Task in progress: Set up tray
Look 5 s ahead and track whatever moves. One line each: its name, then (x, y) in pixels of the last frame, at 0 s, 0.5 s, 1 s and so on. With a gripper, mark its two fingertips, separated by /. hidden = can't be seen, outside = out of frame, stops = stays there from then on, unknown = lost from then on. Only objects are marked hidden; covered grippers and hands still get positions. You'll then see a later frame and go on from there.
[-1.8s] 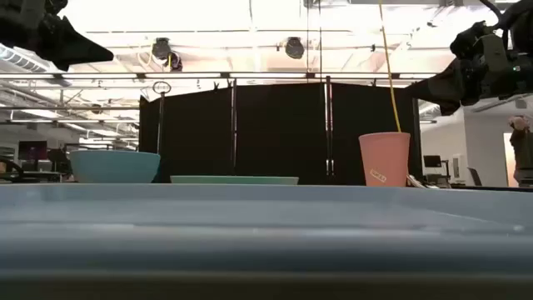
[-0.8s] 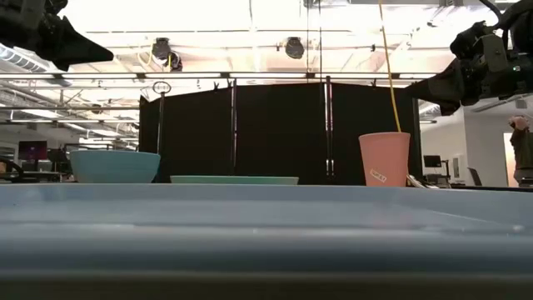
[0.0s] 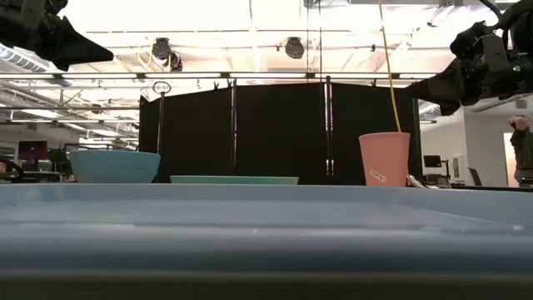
pink cup: (386, 164) (386, 164) (386, 164) (386, 164) (386, 164) (386, 164) (386, 164) (386, 164) (385, 164) (378, 154) (342, 110)
left gripper: (112, 56)/(110, 58) (112, 56)/(110, 58) (113, 57)/(111, 59) (117, 27)/(114, 31) (117, 30)/(115, 34) (117, 43)/(114, 47) stops
right gripper: (406, 88)/(407, 92) (403, 86)/(405, 89) (405, 77)/(407, 80) (416, 26)/(417, 29) (398, 44)/(397, 45) (372, 82)/(369, 80) (370, 106)/(366, 103) (372, 126)/(370, 124) (375, 143)/(373, 141) (369, 137)/(370, 134) (336, 87)/(339, 86)

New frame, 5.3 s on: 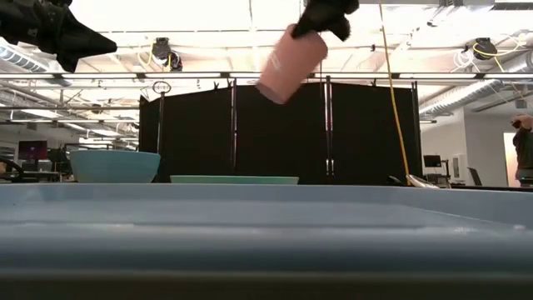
pink cup: (292, 64) (209, 44) (156, 78) (152, 133) (152, 140) (152, 148) (150, 151) (148, 151) stops
right gripper: (294, 37)/(297, 37) (212, 11)/(217, 14) (156, 45)/(161, 47) (152, 103)/(157, 101) (155, 113)/(159, 111) (157, 123)/(161, 121) (152, 104)/(156, 103) (144, 77)/(150, 77) (154, 74)/(160, 75) (190, 106)/(194, 108) (191, 143)/(195, 146)

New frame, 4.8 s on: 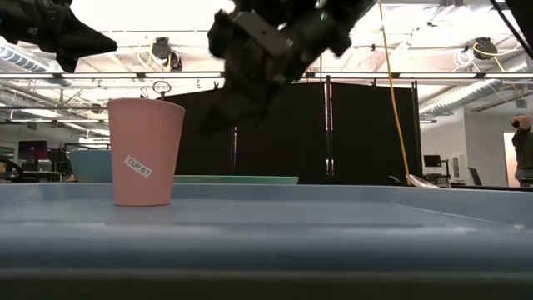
pink cup: (145, 152) (145, 152) (144, 152) (136, 152) (126, 152) (117, 152) (110, 152) stops
right gripper: (199, 131)/(203, 133) (180, 157)/(184, 160) (167, 163)/(171, 167) (159, 154)/(162, 157) (144, 169)/(148, 172) (136, 166)/(140, 169) (130, 149)/(134, 153) (136, 141)/(140, 144) (183, 149)/(186, 151) (231, 157)/(232, 158) (240, 178)/(236, 173)

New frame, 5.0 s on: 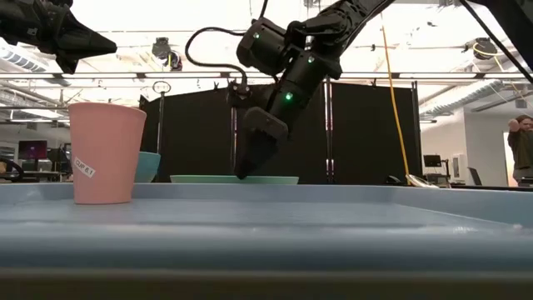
green plate: (234, 185) (234, 185) (256, 180) (268, 161) (262, 136) (260, 127) (252, 120) (227, 124) (192, 114) (191, 141) (190, 167)
right gripper: (240, 178)/(236, 173) (242, 187)/(239, 181) (249, 181)/(249, 176) (251, 156)/(253, 151) (250, 120)/(253, 115) (255, 98)/(259, 94) (264, 88)/(268, 87) (252, 81)/(258, 80) (236, 55)/(247, 69) (251, 94)/(259, 104) (266, 133)/(270, 140)

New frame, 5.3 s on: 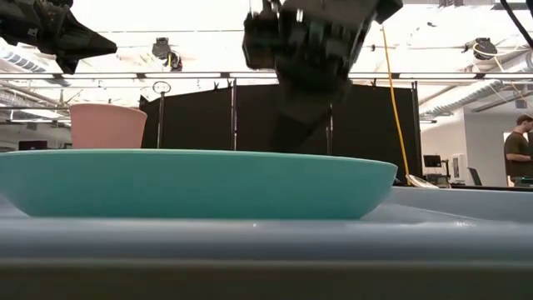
green plate: (190, 183) (190, 183) (187, 183) (171, 180) (158, 177) stops
left gripper: (116, 46)/(114, 50) (116, 46)/(114, 50) (116, 46)/(114, 50) (116, 46)/(114, 50) (116, 46)/(114, 50) (116, 46)/(114, 50) (116, 46)/(114, 50) (116, 46)/(114, 50) (117, 43)/(115, 47) (124, 50)/(122, 54) (133, 60)/(130, 64)
right gripper: (275, 157)/(277, 161) (275, 167)/(277, 170) (277, 175)/(279, 177) (275, 171)/(278, 174) (265, 153)/(269, 156) (248, 114)/(252, 116) (240, 102)/(243, 105) (231, 91)/(234, 94) (231, 79)/(234, 82) (269, 46)/(273, 49) (316, 8)/(320, 12)

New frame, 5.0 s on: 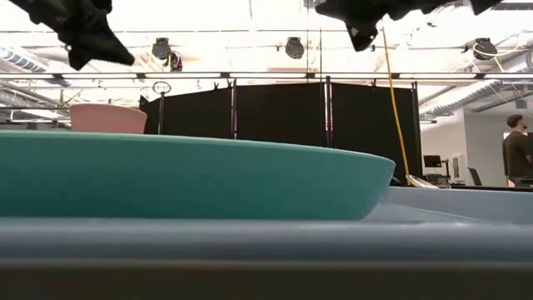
blue bowl: hidden hidden hidden hidden hidden hidden hidden hidden hidden (163, 28) (163, 17)
left gripper: (133, 60)/(130, 64) (103, 111)/(107, 115) (79, 115)/(90, 125) (77, 125)/(88, 134) (76, 141)/(86, 148) (77, 151)/(85, 155) (85, 135)/(91, 136) (103, 86)/(109, 85) (121, 36)/(127, 33) (132, 7)/(138, 2) outside
right gripper: (316, 8)/(320, 12) (331, 2)/(335, 5) (337, 0)/(341, 3) (340, 6)/(344, 9) (345, 12)/(348, 17) stops

